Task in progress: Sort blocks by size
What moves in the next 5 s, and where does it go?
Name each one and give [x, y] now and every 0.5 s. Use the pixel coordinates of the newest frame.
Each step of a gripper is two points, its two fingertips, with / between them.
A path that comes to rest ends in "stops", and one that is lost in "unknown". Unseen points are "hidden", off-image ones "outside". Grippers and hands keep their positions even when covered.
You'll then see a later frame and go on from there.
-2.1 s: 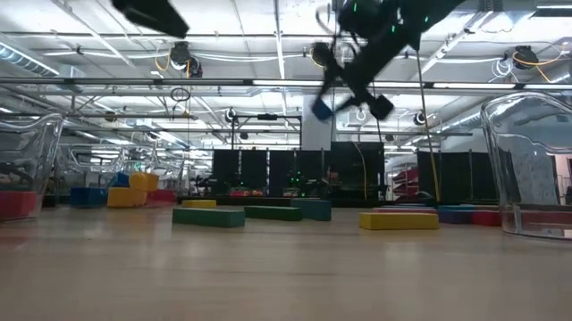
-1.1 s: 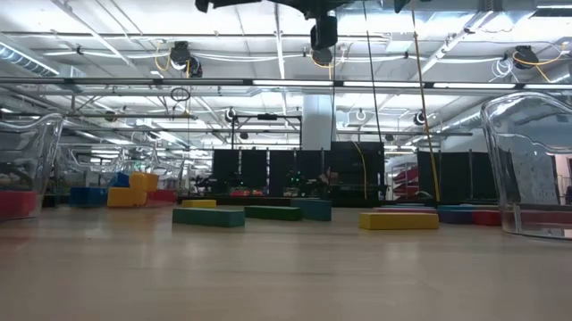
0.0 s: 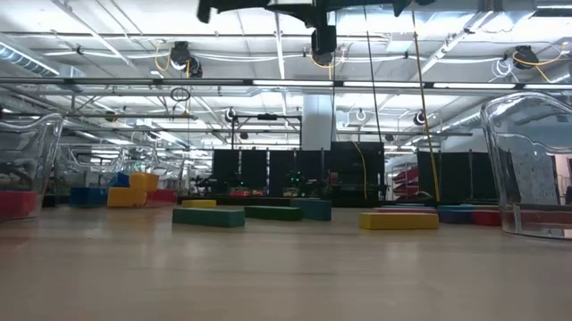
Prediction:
small blue cube: [261, 1] [142, 12] [31, 57] [7, 128] [13, 172] stops
long yellow block: [199, 205] [199, 205] [199, 205] [199, 205] [199, 205] [199, 205] [199, 205] [199, 205] [203, 205] [228, 189] [275, 131]
robot's left gripper: outside [180, 37]/[180, 20] [15, 72]/[1, 55] [17, 106]/[1, 88] [53, 94]/[51, 67] [147, 116]/[165, 103] [196, 155]/[216, 153] [193, 195]/[212, 200] [195, 209]/[206, 211] [223, 197]/[229, 197] [274, 142]/[281, 138]
robot's right gripper: outside/[264, 7] [267, 6]/[272, 34] [272, 32]/[282, 59] [273, 31]/[282, 59] [274, 34]/[284, 62] [273, 26]/[283, 56] [271, 17]/[281, 49] [270, 18]/[281, 49] [270, 21]/[282, 51] [310, 45]/[326, 70] [358, 50]/[377, 70]

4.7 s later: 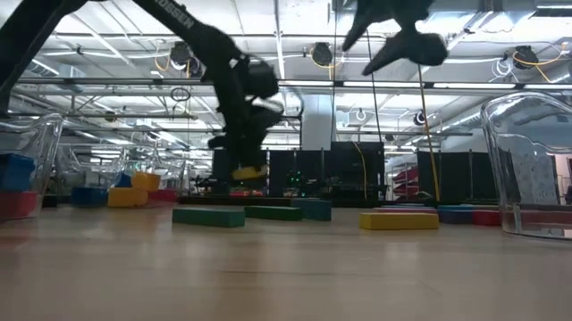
long yellow block: [249, 172] [292, 104] [347, 15] hidden hidden hidden hidden [524, 42] hidden hidden hidden
robot's left gripper: [246, 178]/[253, 177] [291, 113]/[297, 107] [350, 24]/[352, 12] outside outside outside [380, 4]/outside [367, 28]/outside [361, 40]/[368, 7] [353, 52]/[360, 21] [341, 66]/[350, 41]
robot's right gripper: [343, 53]/[361, 73] [355, 50]/[375, 70] [363, 19]/[377, 44] outside/[372, 10] outside/[370, 7] outside [378, 5]/[379, 18] [531, 37]/[534, 55] outside outside [552, 100]/[518, 107]

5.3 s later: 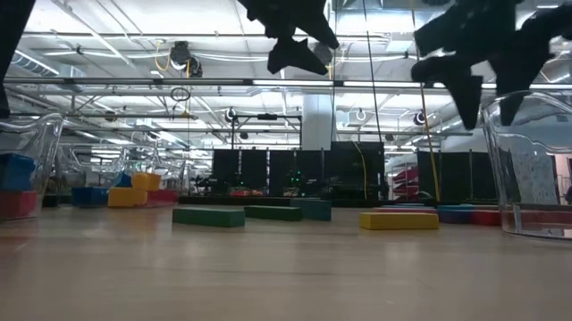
clear plastic bin: [538, 165] [535, 165] [551, 168] hidden hidden hidden hidden hidden hidden hidden hidden
long light blue block: [408, 211] [408, 211] [408, 211] [408, 211] [408, 211] [408, 211] [408, 211] [408, 211] [419, 206] [458, 138] [540, 60]
robot's left gripper: [327, 71]/[336, 46] [323, 73]/[334, 50] [324, 73]/[333, 50] [324, 73]/[333, 52] [326, 74]/[333, 54] [343, 87]/[349, 69] [319, 82]/[322, 64] [295, 75]/[298, 58] [261, 94]/[263, 78] [270, 110]/[262, 99] [290, 132]/[276, 129]
robot's right gripper: [502, 128]/[472, 130] [505, 151]/[499, 152] outside outside outside [448, 124]/[454, 130] [420, 177]/[427, 180] [414, 213]/[421, 212] [431, 216]/[433, 216] [473, 135]/[475, 139] outside

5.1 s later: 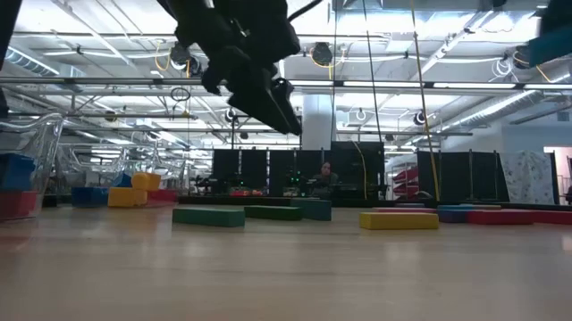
long teal block: [311, 210] [311, 210] [313, 210] [326, 186] [351, 140] [402, 46] [403, 47] [419, 47] hidden hidden hidden
long dark green block: [273, 213] [273, 213] [260, 212] [256, 212] stops
robot's left gripper: [297, 134]/[285, 132] [309, 173]/[297, 174] [315, 209]/[303, 214] [308, 214]/[304, 216] [358, 140]/[356, 137] [398, 56]/[396, 51] [397, 56]/[396, 51] [403, 50]/[402, 43] [367, 102]/[367, 80] [334, 126]/[335, 105] [315, 138]/[315, 122]
robot's right gripper: outside outside outside outside [548, 41]/[546, 66] [415, 29]/[422, 51] [413, 34]/[415, 49] [420, 38]/[420, 42] outside outside outside

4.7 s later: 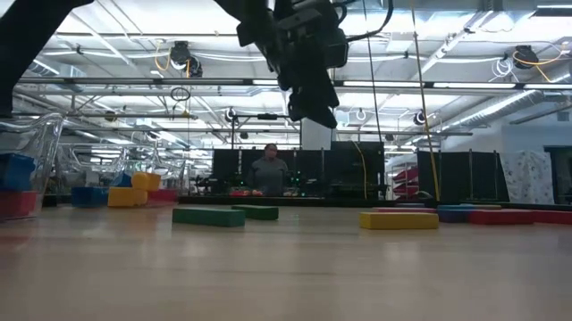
long dark green block: [255, 212] [255, 212] [255, 212] [255, 212] [252, 212] [247, 212] [236, 212] [246, 207] [297, 182] [384, 47] [391, 36]
robot's left gripper: [333, 126]/[334, 105] [300, 145]/[300, 129] [273, 155]/[267, 141] [237, 195]/[225, 189] [267, 196]/[245, 196] [265, 210]/[241, 210] [249, 200]/[224, 197] [241, 223]/[218, 223] [293, 191]/[286, 191] [381, 62]/[379, 57] [390, 45]/[387, 41]
robot's right gripper: outside outside outside outside outside outside/[552, 11] outside/[551, 10] outside/[551, 10] outside/[454, 12] outside/[424, 13] [400, 10]/[415, 27]

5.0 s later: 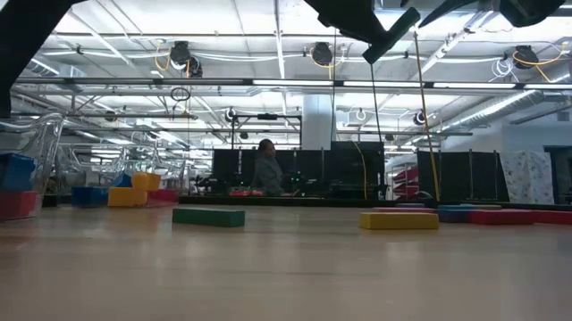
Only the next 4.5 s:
long dark green block: [391, 36] [398, 45] [467, 2] hidden hidden hidden hidden hidden hidden hidden
long green block: [208, 218] [208, 218] [208, 218] [208, 218] [209, 218] [209, 218] [214, 217] [246, 203] [350, 82] [389, 32]
robot's left gripper: [390, 45]/[387, 41] [389, 48]/[385, 41] [334, 74]/[318, 55] [291, 123]/[268, 102] [240, 173]/[212, 153] [230, 212]/[197, 209] [227, 221]/[206, 221] [250, 213]/[239, 214] [374, 83]/[372, 79] [397, 33]/[398, 26]
robot's right gripper: [400, 10]/[415, 27] [412, 27]/[415, 30] outside outside outside outside outside outside outside [412, 6]/[435, 31]

